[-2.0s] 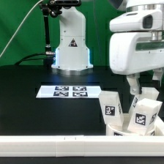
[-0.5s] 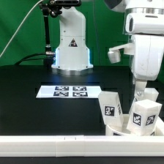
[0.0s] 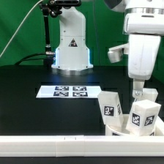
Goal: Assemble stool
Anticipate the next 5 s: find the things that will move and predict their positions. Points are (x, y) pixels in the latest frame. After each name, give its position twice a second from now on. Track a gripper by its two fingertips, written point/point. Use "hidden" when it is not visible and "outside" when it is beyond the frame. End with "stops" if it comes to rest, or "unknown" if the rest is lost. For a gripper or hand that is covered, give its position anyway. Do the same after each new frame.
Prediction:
white stool leg: (111, 110) (111, 109) (111, 109) (112, 108) (113, 105) (117, 101) (117, 101) stops
white stool leg: (143, 118) (143, 118) (142, 118) (142, 117) (137, 116) (128, 112) (124, 111) (122, 111) stops
round white stool seat: (130, 129) (131, 129) (131, 129) (131, 129) (131, 128) (129, 125) (128, 125) (128, 124) stops
gripper: (137, 97)/(138, 94) (134, 96)/(144, 94) (133, 95)/(147, 95) (133, 95)/(149, 96) (136, 95)/(152, 96) (142, 94)/(154, 96) (145, 93)/(152, 97) (148, 94)/(149, 97) (150, 94)/(147, 98) (153, 85)/(153, 94) (150, 84)/(160, 90)

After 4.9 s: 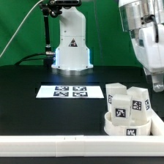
gripper: (151, 83)/(159, 90) (144, 83)/outside (140, 85)/outside (141, 88)/outside (140, 89)/outside (144, 91)/(162, 86) (141, 95)/(158, 90) (142, 97)/(156, 91) (136, 102)/(151, 96) (141, 99)/(149, 96) (139, 99)/(150, 96)

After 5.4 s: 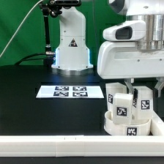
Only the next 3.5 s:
white stool leg: (142, 104) (143, 103) (143, 104) (145, 104) (146, 105) (145, 106) (145, 106) (144, 106)
white stool leg: (117, 99) (117, 99) (117, 98) (116, 98) (116, 98) (121, 97) (122, 97) (124, 97)
white stool leg: (123, 109) (122, 109) (122, 109) (121, 109) (121, 109) (115, 107) (114, 106) (112, 105)
gripper: (137, 98)/(152, 97) (137, 97)/(153, 98) (136, 97)/(152, 99) (138, 96)/(149, 99) (140, 96)/(148, 100) (142, 95)/(143, 100) (146, 96)/(141, 101) (146, 96)/(140, 101)

